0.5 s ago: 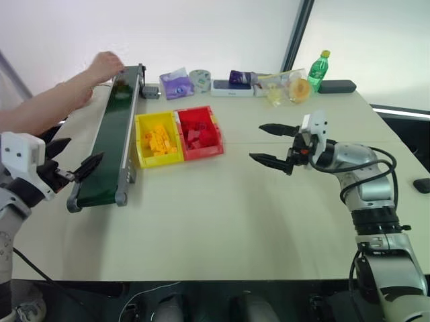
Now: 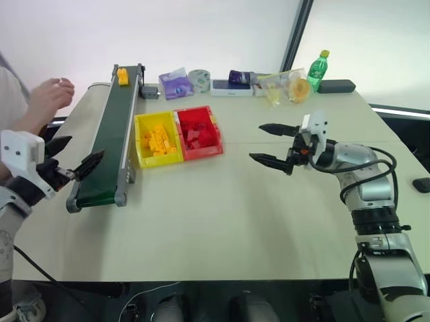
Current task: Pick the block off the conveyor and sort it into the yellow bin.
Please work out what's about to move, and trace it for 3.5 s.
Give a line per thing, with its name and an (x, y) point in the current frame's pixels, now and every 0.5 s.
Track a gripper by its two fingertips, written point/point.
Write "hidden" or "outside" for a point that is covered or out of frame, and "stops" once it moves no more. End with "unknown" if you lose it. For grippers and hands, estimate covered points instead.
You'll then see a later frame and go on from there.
yellow toy block: (122, 76) (120, 85) (121, 95) (117, 105) (114, 116) (109, 129) (107, 133) (107, 129)
left gripper: (72, 137)/(104, 150) (52, 161)/(87, 166) (32, 184)/(71, 181) (48, 178)/(86, 178) (56, 150)/(92, 153) (74, 126)/(106, 127) (94, 134)/(117, 134) (96, 128)/(117, 129)
right gripper: (259, 127)/(249, 154) (258, 128)/(248, 155) (255, 128)/(246, 156) (255, 129)/(246, 157) (254, 130)/(244, 158) (250, 133)/(241, 160) stops

